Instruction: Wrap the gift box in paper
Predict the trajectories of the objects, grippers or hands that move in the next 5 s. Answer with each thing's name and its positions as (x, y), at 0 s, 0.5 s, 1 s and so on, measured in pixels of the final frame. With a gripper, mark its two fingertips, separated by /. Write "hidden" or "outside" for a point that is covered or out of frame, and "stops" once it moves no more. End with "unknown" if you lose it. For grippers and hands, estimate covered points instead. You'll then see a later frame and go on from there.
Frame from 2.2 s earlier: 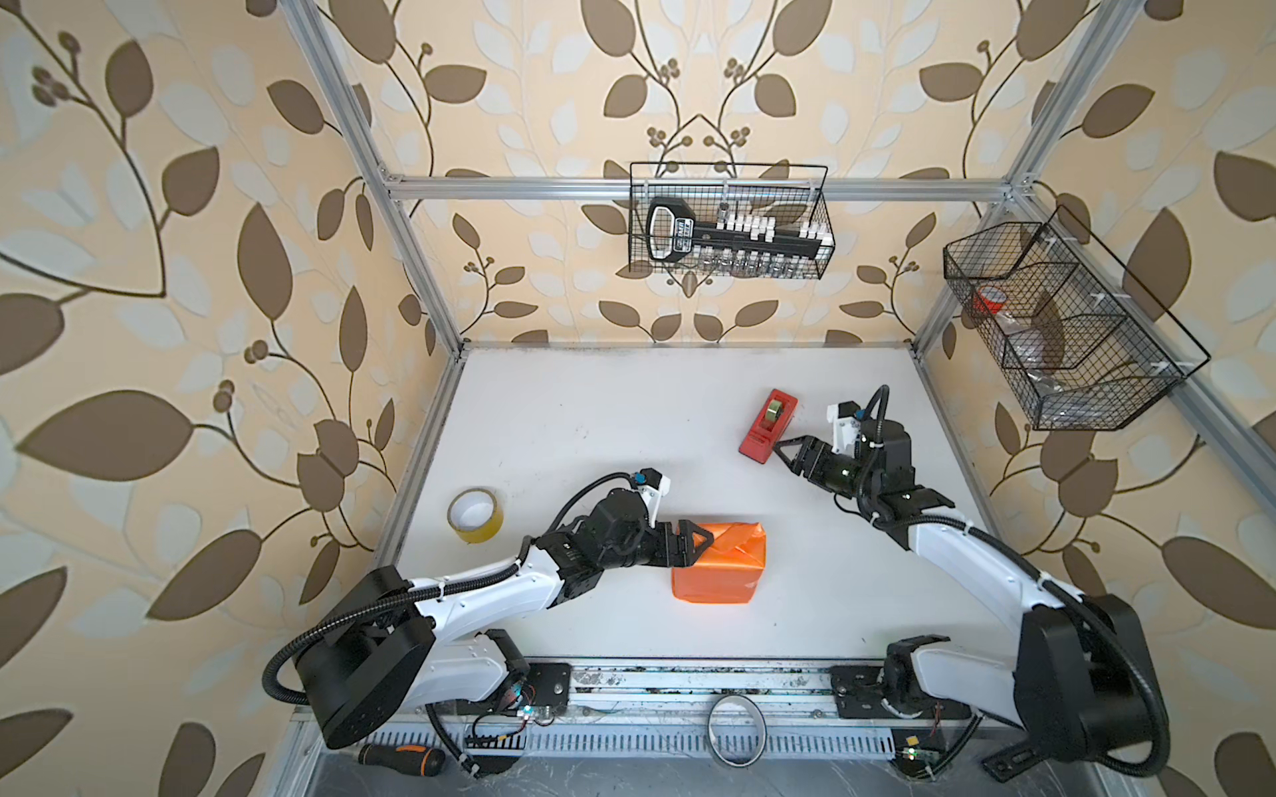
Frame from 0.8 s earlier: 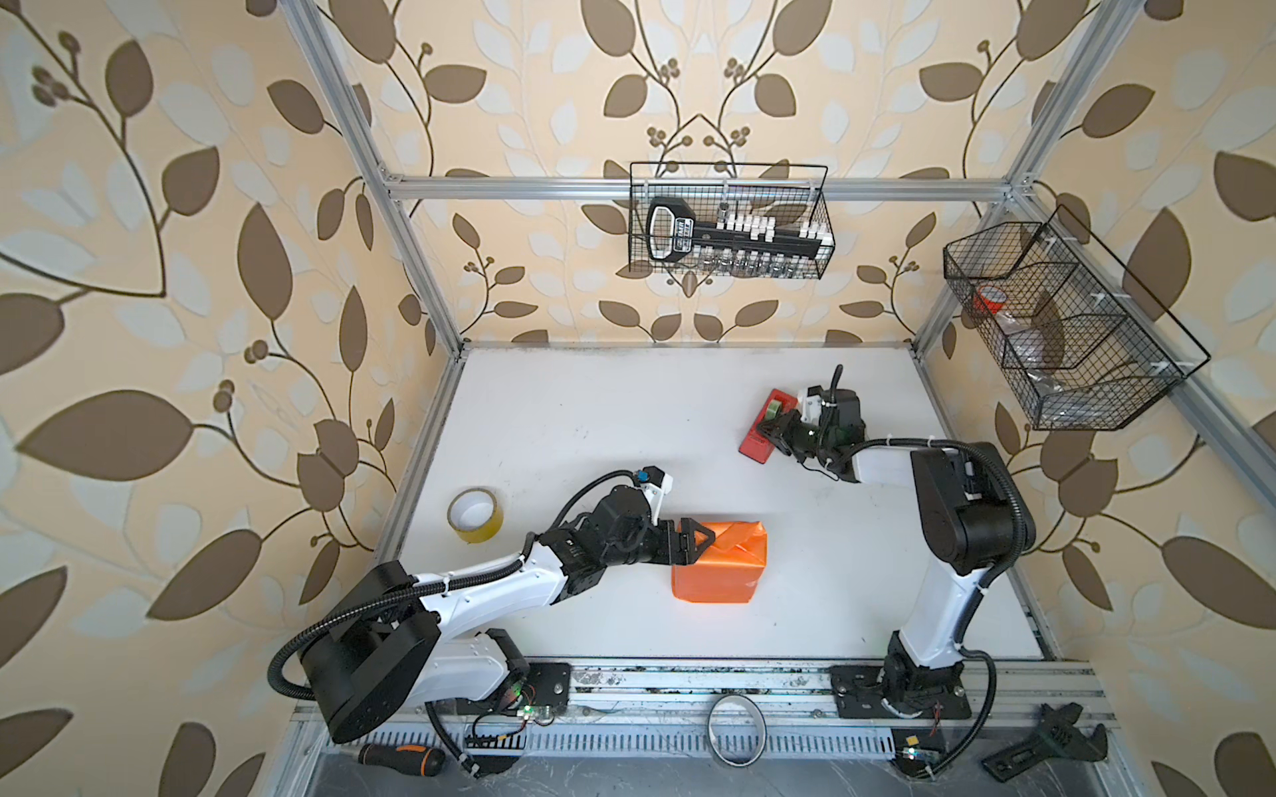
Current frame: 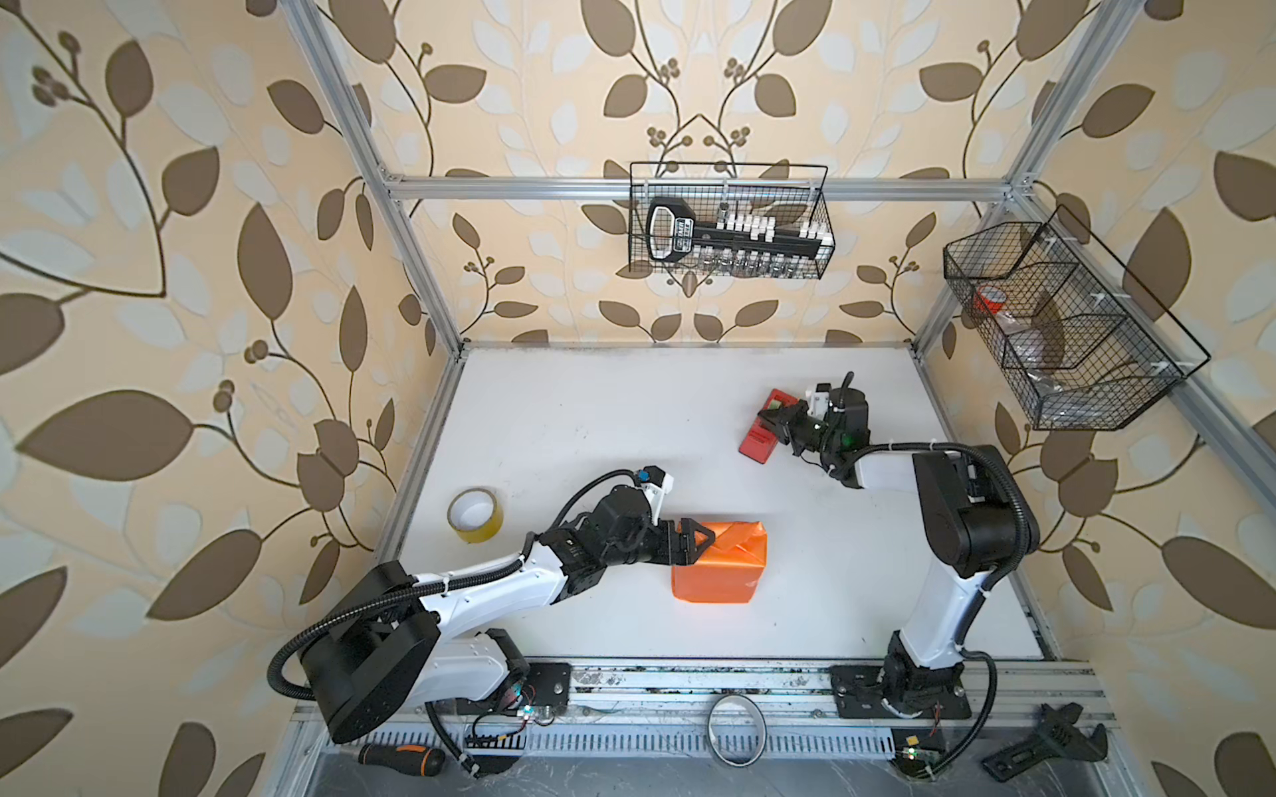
right gripper: (758, 416)/(760, 412) (750, 426)/(752, 422) (746, 454)/(748, 450) (757, 456)/(759, 452) (769, 457)/(771, 453) (761, 479)/(763, 475) (726, 532)/(726, 528) (722, 538)/(722, 534) stops

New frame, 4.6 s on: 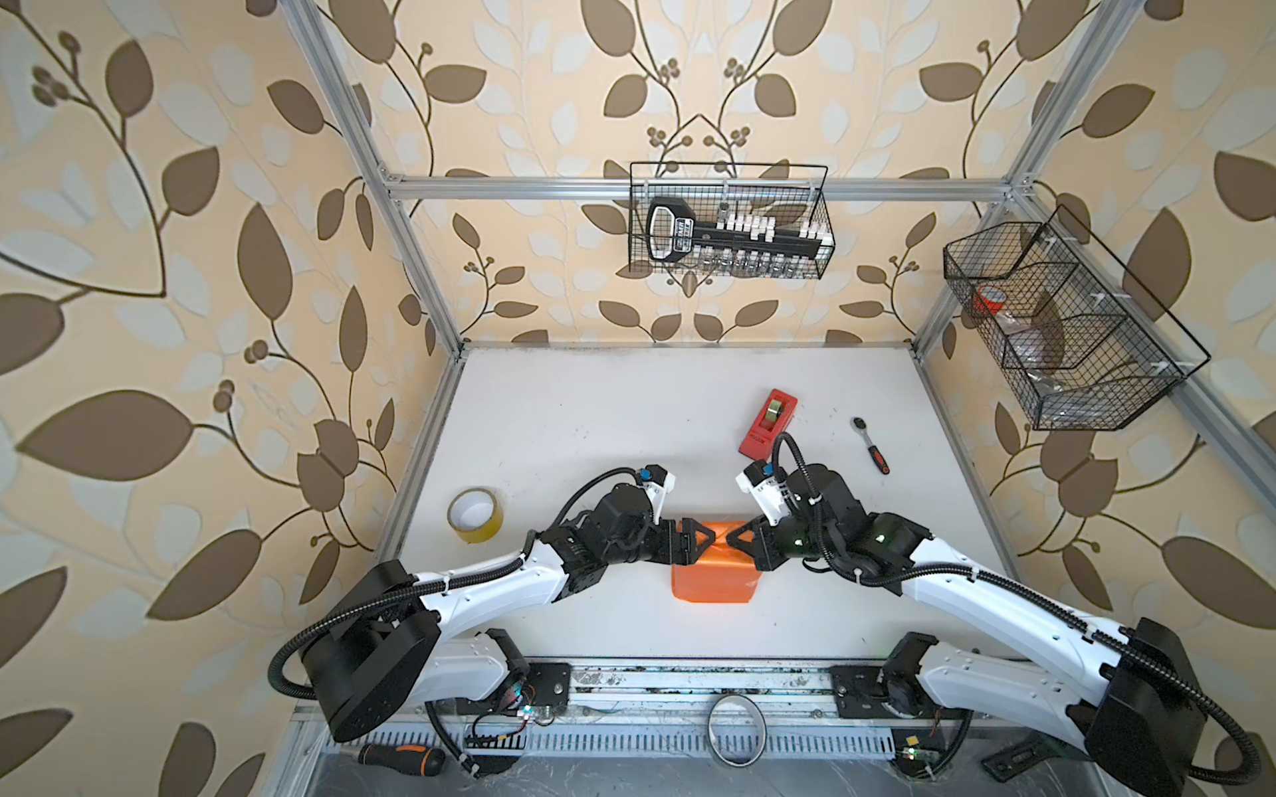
right gripper: (726, 540)/(726, 536) (728, 544)/(728, 538) (726, 550)/(734, 536) (724, 553)/(739, 534) (732, 552)/(752, 532) (735, 544)/(745, 535) (732, 548)/(734, 544) (730, 555)/(733, 551) (727, 556)/(728, 552) (732, 536)/(732, 532) (743, 517)/(748, 512)

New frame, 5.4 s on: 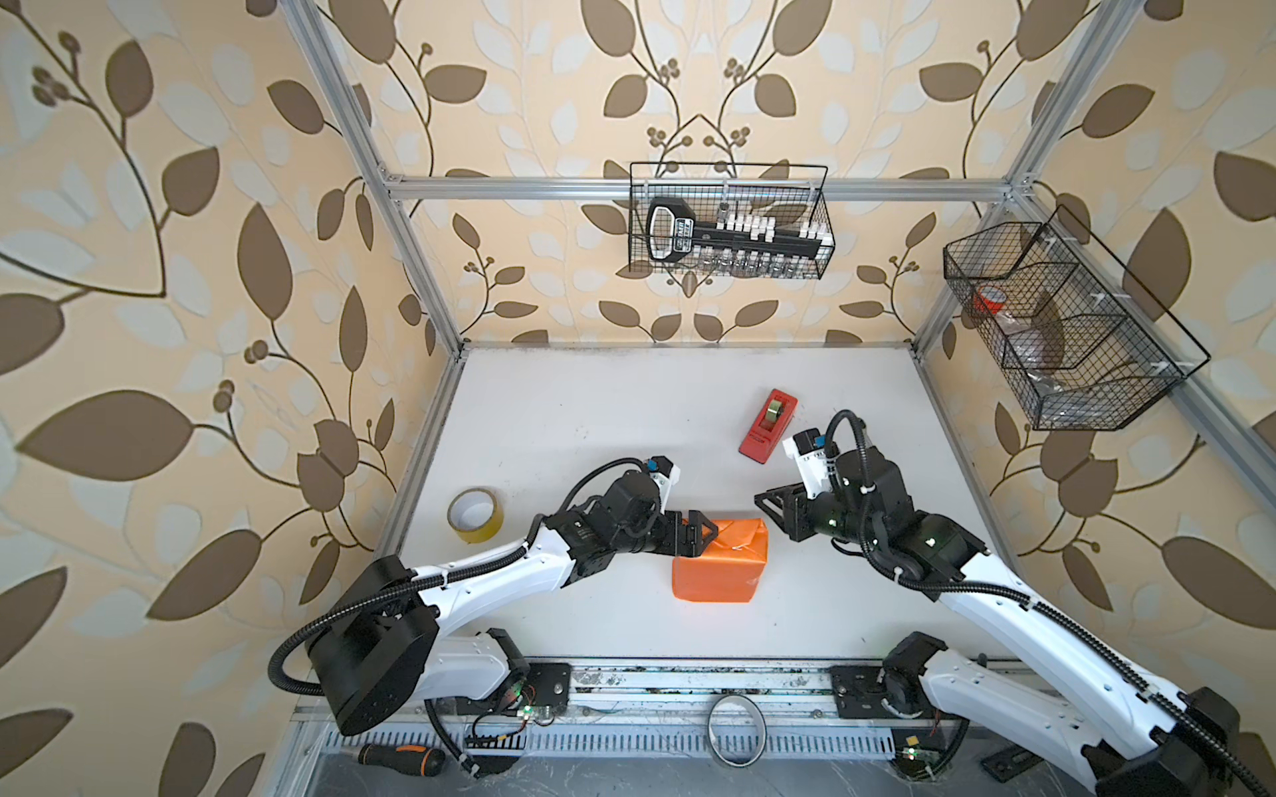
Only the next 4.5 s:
orange paper-wrapped gift box: (718, 562) (718, 562) (718, 548) (704, 505) (700, 492) stops
left gripper: (720, 532)/(718, 526) (699, 543)/(697, 538) (696, 563)/(694, 557) (677, 499)/(677, 493) (605, 456)/(604, 448) (565, 471)/(561, 463) (574, 474)/(570, 466) stops
right gripper: (754, 500)/(762, 494) (743, 570)/(769, 547) (733, 556)/(749, 545) (730, 500)/(741, 492) (797, 453)/(806, 448) (824, 475)/(833, 467) stops

